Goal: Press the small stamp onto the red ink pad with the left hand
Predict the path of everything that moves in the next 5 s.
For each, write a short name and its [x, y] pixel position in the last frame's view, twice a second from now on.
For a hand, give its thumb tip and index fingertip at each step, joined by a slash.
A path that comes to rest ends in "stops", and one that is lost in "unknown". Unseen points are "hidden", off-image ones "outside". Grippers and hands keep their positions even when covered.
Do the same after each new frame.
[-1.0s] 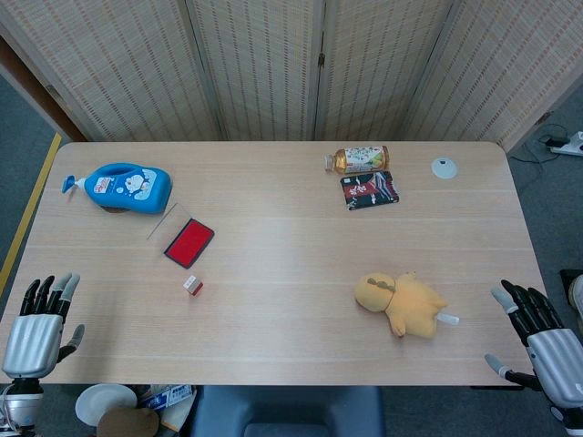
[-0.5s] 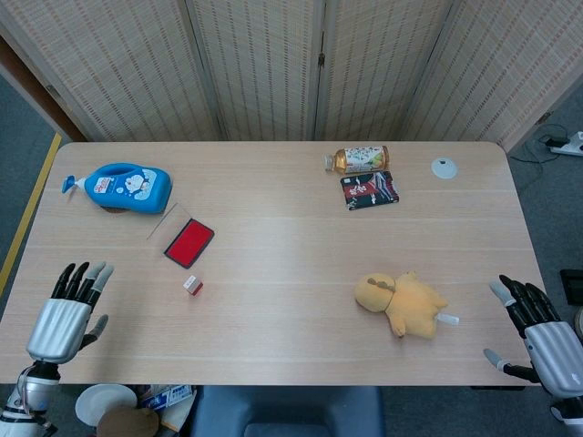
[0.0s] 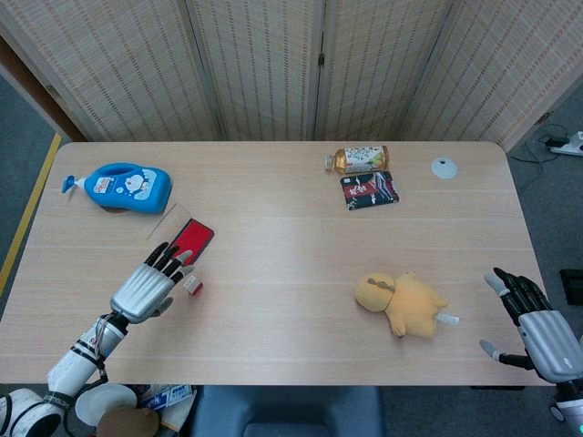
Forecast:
small white and red stamp: [193, 285] [193, 285] [193, 285] [193, 285] [193, 285] [191, 289] [189, 290] [191, 288] [198, 277] [200, 264] [196, 250]
left robot hand: [170, 300]/[192, 268] [183, 290]/[204, 260] [180, 293]/[196, 266] [183, 295]/[195, 270] [185, 294]/[196, 271] [185, 295]/[197, 273] [184, 295]/[194, 277] [185, 293]/[195, 277] [192, 282]/[203, 266] [194, 269]/[205, 254] [189, 255]/[201, 240]
right robot hand: [481, 341]/[486, 275] [488, 337]/[496, 269] [488, 341]/[495, 272] [488, 343]/[494, 274] [490, 342]/[497, 274] [492, 341]/[500, 272] [492, 341]/[499, 272] [493, 340]/[501, 271] [500, 334]/[511, 265] [508, 326]/[524, 259] [509, 320]/[528, 255]

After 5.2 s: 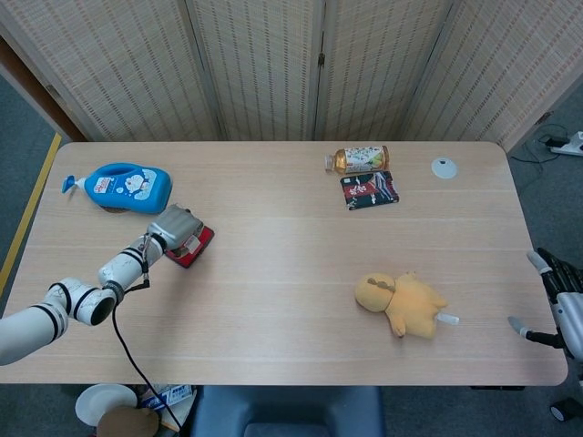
small white and red stamp: [193, 245] [191, 245] [190, 247] [191, 249] [192, 252] [192, 260] [179, 273] [172, 284] stops
left robot hand: [187, 249]/[199, 234] [185, 250]/[197, 234] [184, 252]/[195, 236] [184, 254]/[196, 238] [185, 257]/[197, 240] [186, 266]/[198, 248] [173, 280]/[184, 263] [166, 291]/[176, 274] [165, 292]/[175, 275] [165, 294]/[182, 263] [144, 293]/[158, 249]
right robot hand: [509, 318]/[528, 253] [509, 316]/[528, 251] [508, 316]/[527, 251] [507, 317]/[526, 253] [507, 319]/[525, 255] [503, 325]/[519, 259] [491, 337]/[499, 269] [486, 343]/[493, 276] [487, 343]/[493, 275] [490, 344]/[497, 276] [493, 343]/[501, 275]

